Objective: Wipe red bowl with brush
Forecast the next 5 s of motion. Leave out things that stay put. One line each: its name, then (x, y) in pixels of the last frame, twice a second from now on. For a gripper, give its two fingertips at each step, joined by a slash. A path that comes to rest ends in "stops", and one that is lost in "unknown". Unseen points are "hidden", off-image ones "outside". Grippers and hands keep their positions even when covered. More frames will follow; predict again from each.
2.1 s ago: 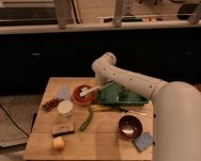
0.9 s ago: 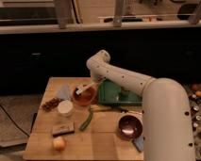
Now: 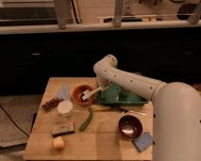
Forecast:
white dish brush: (94, 92) (92, 87) (86, 87) (89, 91) (93, 90) (91, 88) (88, 90) (92, 91) (95, 87) (89, 86) (88, 89)
robot's right gripper: (102, 90)/(101, 89) (101, 86)/(101, 85) (95, 84)/(94, 83) (97, 87)/(96, 86) (103, 89)/(103, 88) (100, 84)/(99, 83) (95, 87)/(95, 86) (102, 90)/(102, 89) (104, 85)/(103, 84) (97, 82)/(96, 81) (95, 85)/(94, 84)

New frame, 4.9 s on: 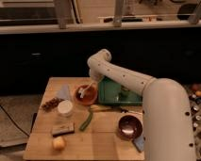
white dish brush: (87, 88) (94, 92) (95, 88) (90, 86) (89, 88) (91, 88) stops
robot's right gripper: (95, 84)/(94, 83) (102, 88)/(101, 87) (105, 84)/(104, 83) (99, 82)/(98, 81) (98, 83)/(97, 82) (101, 84)/(100, 83) stops

